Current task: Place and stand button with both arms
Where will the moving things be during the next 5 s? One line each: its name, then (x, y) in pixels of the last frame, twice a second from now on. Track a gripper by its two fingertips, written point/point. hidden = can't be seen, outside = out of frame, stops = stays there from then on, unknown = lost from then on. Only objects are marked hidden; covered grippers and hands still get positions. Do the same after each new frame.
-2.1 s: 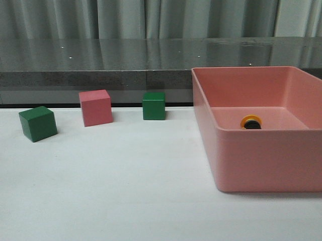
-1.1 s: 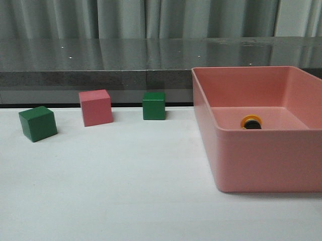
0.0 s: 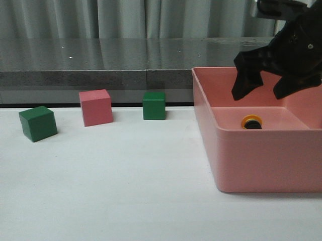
yellow-capped push button: (252, 129) (252, 129) (256, 129) (197, 66) (125, 98) (104, 135) (98, 152) stops
robot's right gripper: (243, 92)/(276, 92) (242, 130)/(274, 129) (246, 138)/(265, 137) (199, 54)/(215, 53) (126, 108)/(132, 97) (99, 153)/(101, 137) (97, 160)/(101, 136) (120, 63)/(123, 61) outside outside outside

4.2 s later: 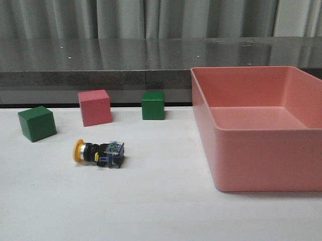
robot's left gripper: outside outside outside outside outside outside outside outside (43, 46)/(48, 47) (71, 27)/(68, 33) (85, 74)/(79, 85)

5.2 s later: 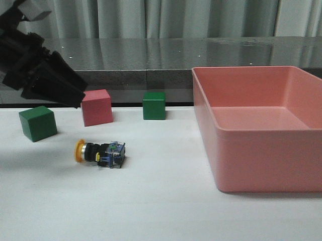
yellow-capped push button: (100, 154) (100, 154) (100, 154) (92, 132) (85, 111) (72, 97) (89, 101) (85, 110) (86, 124) (86, 137) (85, 139)
robot's left gripper: (91, 96)/(85, 107) (96, 115)/(88, 128) (103, 145)/(93, 159) (97, 163)/(88, 175) (94, 160)/(87, 167) (59, 92)/(53, 99) (78, 86)/(67, 96) (78, 95)/(67, 105) (81, 114)/(70, 123) (85, 115)/(71, 127) (85, 113)/(69, 127)

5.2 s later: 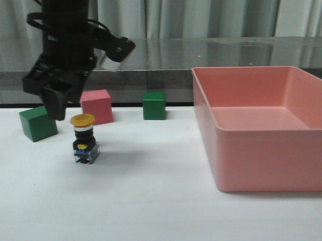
robot's left gripper: (71, 102)/(57, 116) outside outside outside outside outside outside outside stops

